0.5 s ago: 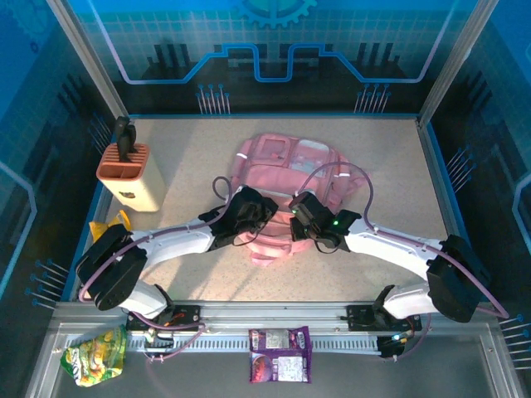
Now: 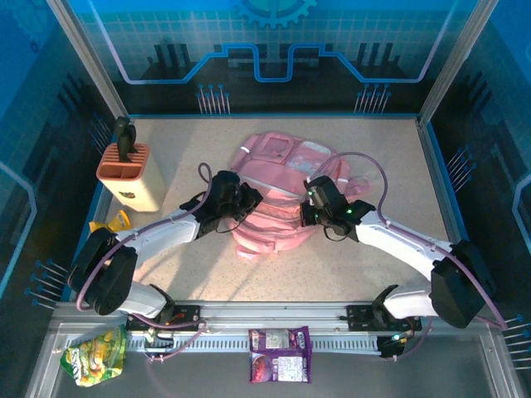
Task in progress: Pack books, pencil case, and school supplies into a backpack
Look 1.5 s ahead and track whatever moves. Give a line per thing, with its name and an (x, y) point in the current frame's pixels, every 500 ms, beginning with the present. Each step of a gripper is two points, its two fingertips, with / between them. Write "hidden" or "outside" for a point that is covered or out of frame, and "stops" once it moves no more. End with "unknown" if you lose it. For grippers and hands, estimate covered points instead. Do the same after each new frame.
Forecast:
robot's left gripper: (258, 193)/(258, 192) (246, 193)/(253, 188) (172, 197)/(201, 186) (161, 191)/(190, 188)
robot's right gripper: (306, 205)/(307, 205) (306, 196)/(319, 195) (349, 192)/(379, 198) (348, 186)/(376, 186)

